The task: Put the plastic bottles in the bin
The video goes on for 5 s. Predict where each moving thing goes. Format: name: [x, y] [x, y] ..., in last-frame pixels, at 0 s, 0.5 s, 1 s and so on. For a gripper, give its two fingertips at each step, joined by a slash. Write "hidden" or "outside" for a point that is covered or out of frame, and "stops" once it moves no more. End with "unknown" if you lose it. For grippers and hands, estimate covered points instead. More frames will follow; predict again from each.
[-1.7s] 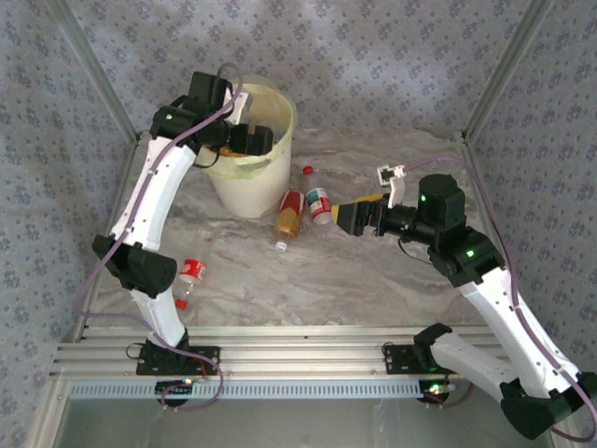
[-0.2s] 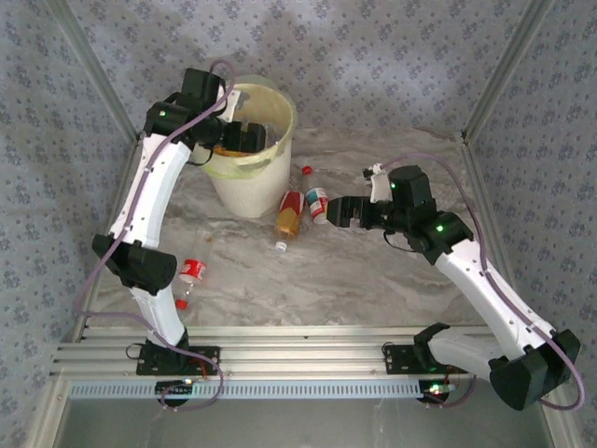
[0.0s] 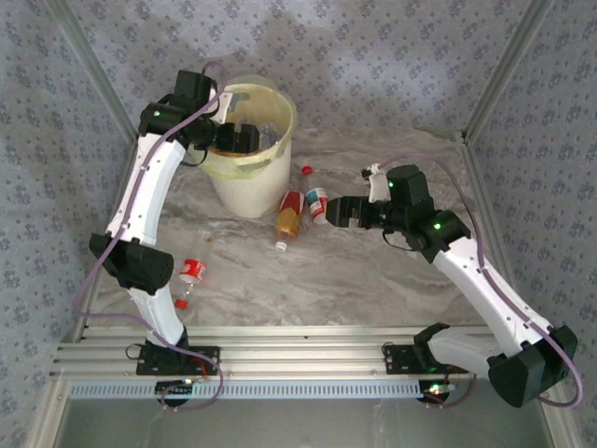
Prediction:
cream plastic bin: [248, 148] [241, 148] [230, 149] stops
robot's left gripper: [221, 142]/[254, 143] [228, 145]/[259, 143] [242, 152]/[273, 147] [225, 138]/[258, 140] [228, 194]/[256, 197] [237, 198]/[261, 200] [243, 198]/[267, 201] [255, 198]/[278, 200] [279, 205]/[301, 204] [297, 193]/[316, 187] [307, 184]/[320, 177]
robot's right gripper: [326, 209]/[353, 209] [326, 209]/[353, 209] [325, 208]/[351, 208] [322, 213]/[348, 212] [314, 206]/[338, 204] [313, 216]/[336, 211] [313, 221]/[336, 216] [320, 222]/[338, 218] [329, 217]/[347, 215] [323, 217]/[339, 216] [316, 224]/[329, 222]

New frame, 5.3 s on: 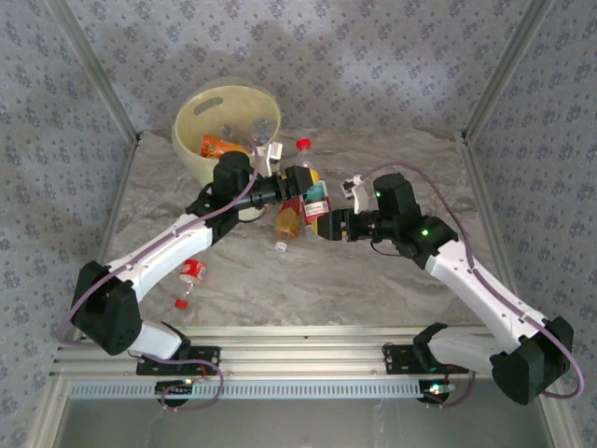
water bottle with red and teal label: [312, 189] [312, 184] [261, 127] [237, 125] [228, 127] [228, 131] stops
robot's left gripper: [308, 184]/[318, 177] [306, 172]/[314, 167] [253, 114]/[267, 111] [226, 118]/[242, 109] [218, 120]/[234, 106] [210, 123]/[231, 103] [193, 129]/[222, 117] [233, 203]/[264, 210] [262, 215]/[293, 227] [278, 218]/[307, 228] [278, 218]/[305, 226]
robot's right gripper: [314, 225]/[327, 224] [308, 223]/[329, 220] [317, 211]/[337, 203] [323, 212]/[344, 205] [325, 213]/[347, 206] [326, 213]/[348, 206] [326, 210]/[350, 205] [324, 210]/[348, 207] [323, 212]/[348, 209] [327, 223]/[352, 218] [331, 227]/[357, 222]

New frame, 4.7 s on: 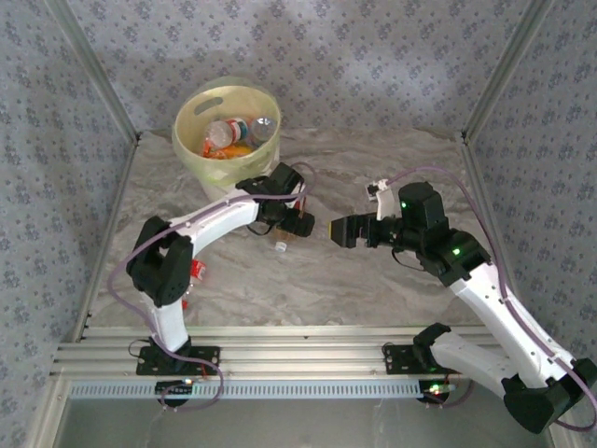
amber bottle with white cap: [289, 218] [290, 218] [292, 218] [299, 213] [315, 191] [320, 146] [253, 113] [203, 93] [189, 92] [197, 97] [206, 107]
robot's left gripper: [277, 218]/[306, 228] [277, 218]/[303, 226] [279, 221]/[300, 228] [285, 219]/[304, 225] [305, 192]/[324, 200] [304, 149]/[325, 157] [244, 111]/[267, 114] [179, 104]/[204, 104] [177, 101]/[201, 102] [184, 107]/[206, 109] [184, 117]/[213, 118]
robot's right gripper: [330, 226]/[355, 221] [331, 226]/[358, 222] [331, 227]/[358, 222] [331, 227]/[358, 223] [336, 226]/[363, 220] [348, 213]/[373, 203] [362, 203]/[387, 191] [364, 200]/[390, 188] [361, 205]/[385, 191] [360, 207]/[383, 192] [353, 202]/[378, 190]

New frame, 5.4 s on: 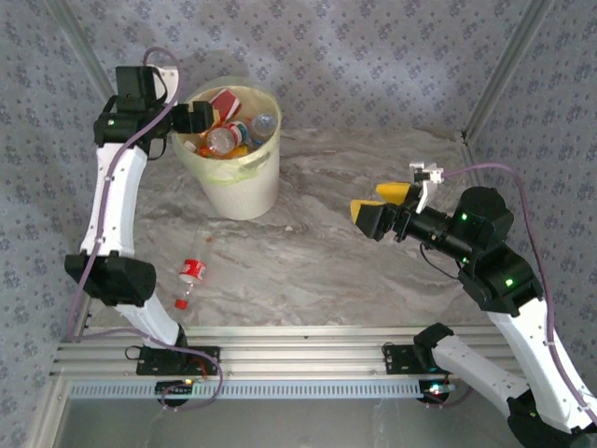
clear cola bottle with red label: [193, 267] [193, 267] [193, 267] [193, 267] [193, 267] [201, 268] [221, 269] [244, 238] [266, 208] [281, 171] [261, 109]
robot's left gripper: [174, 112]/[207, 112] [162, 156]/[199, 151] [169, 213]/[206, 207] [176, 250]/[210, 240] [183, 264]/[214, 255] [188, 268]/[213, 261] [214, 271]/[232, 267] [241, 263]/[258, 261] [265, 225]/[280, 227] [275, 177]/[290, 180] [251, 108]/[269, 109]
robot's right gripper: [353, 202]/[377, 189] [343, 208]/[363, 194] [337, 214]/[356, 199] [331, 224]/[352, 214] [328, 228]/[349, 220] [327, 230]/[348, 222] [326, 231]/[348, 225] [325, 232]/[346, 226] [328, 229]/[349, 221] [349, 211]/[375, 200] [353, 207]/[380, 195]

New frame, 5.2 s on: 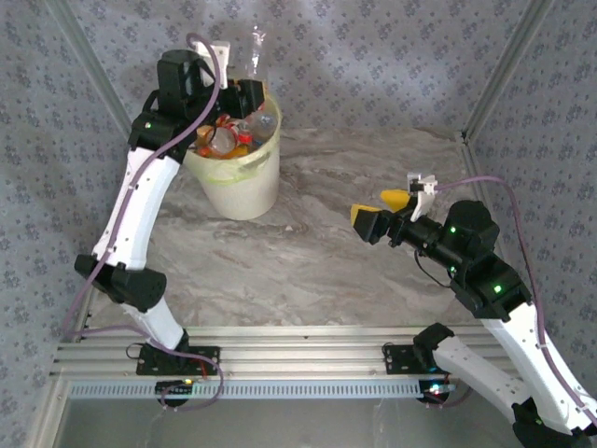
clear cola bottle with red label: [254, 84] [240, 56] [239, 74] [228, 91] [227, 114] [234, 127] stops
robot's left gripper: [242, 85]/[260, 87] [230, 61]/[247, 62] [231, 78]/[247, 76] [217, 95]/[234, 90] [221, 118]/[239, 113] [215, 123]/[244, 117] [210, 118]/[237, 114] [221, 106]/[239, 105] [225, 108]/[242, 109] [219, 100]/[240, 100] [208, 104]/[234, 105]

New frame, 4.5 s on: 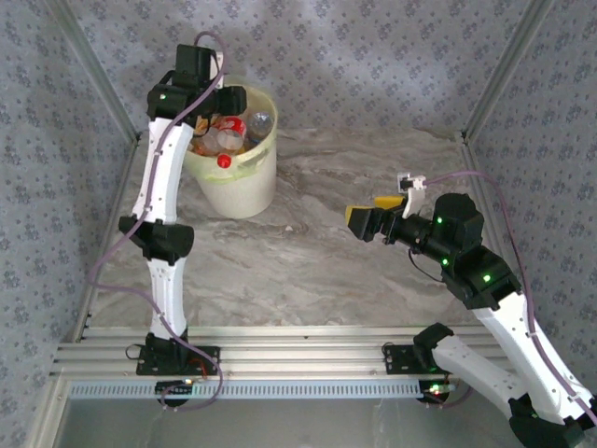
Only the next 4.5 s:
robot's left gripper: [219, 100]/[239, 99] [209, 106]/[234, 107] [201, 171]/[230, 172] [187, 186]/[224, 190] [183, 205]/[220, 207] [174, 221]/[210, 219] [173, 227]/[209, 224] [174, 226]/[209, 222] [172, 219]/[207, 216] [164, 215]/[199, 212]
robot's right gripper: [348, 209]/[375, 201] [348, 210]/[374, 203] [347, 210]/[373, 203] [364, 211]/[396, 205] [375, 222]/[411, 218] [386, 221]/[424, 218] [403, 225]/[439, 229] [400, 219]/[433, 222] [399, 210]/[431, 212] [400, 212]/[431, 214]

